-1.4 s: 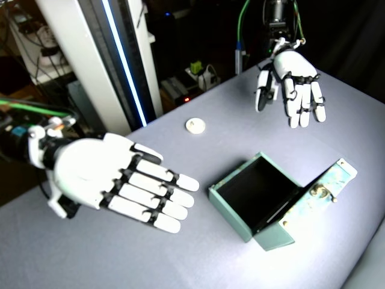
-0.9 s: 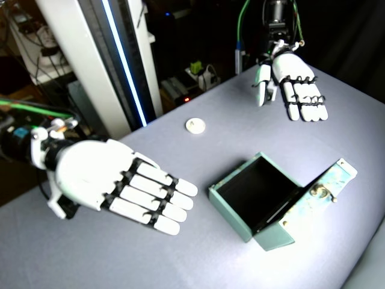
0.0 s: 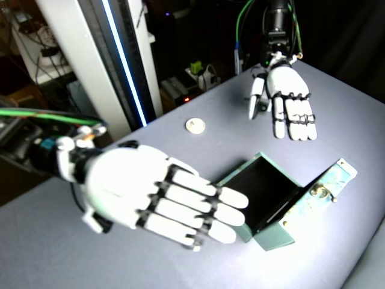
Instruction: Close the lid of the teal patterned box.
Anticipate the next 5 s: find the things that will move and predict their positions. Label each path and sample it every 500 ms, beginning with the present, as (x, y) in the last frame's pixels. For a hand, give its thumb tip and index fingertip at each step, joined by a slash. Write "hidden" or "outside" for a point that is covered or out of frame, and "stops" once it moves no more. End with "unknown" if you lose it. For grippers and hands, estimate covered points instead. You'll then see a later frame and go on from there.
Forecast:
teal patterned box: (280, 200) (280, 200) (280, 200) (280, 200) (279, 199) (273, 194) (269, 191) (266, 190) (262, 191) stops
left robot hand: (198, 176)/(247, 203) (226, 184)/(290, 212) (255, 193)/(332, 221) (271, 204)/(345, 238) (269, 203)/(312, 236) (251, 184)/(289, 215) (230, 171)/(266, 196) (219, 167)/(249, 191) (212, 164)/(242, 193) (190, 154)/(226, 180) (177, 148)/(217, 172)
right robot hand: (251, 119)/(280, 138) (249, 131)/(277, 153) (247, 143)/(275, 169) (249, 148)/(279, 176) (250, 149)/(278, 178) (251, 140)/(281, 166) (245, 128)/(275, 151) (243, 125)/(268, 146) (239, 123)/(261, 146) (248, 110)/(279, 127) (253, 103)/(289, 116)

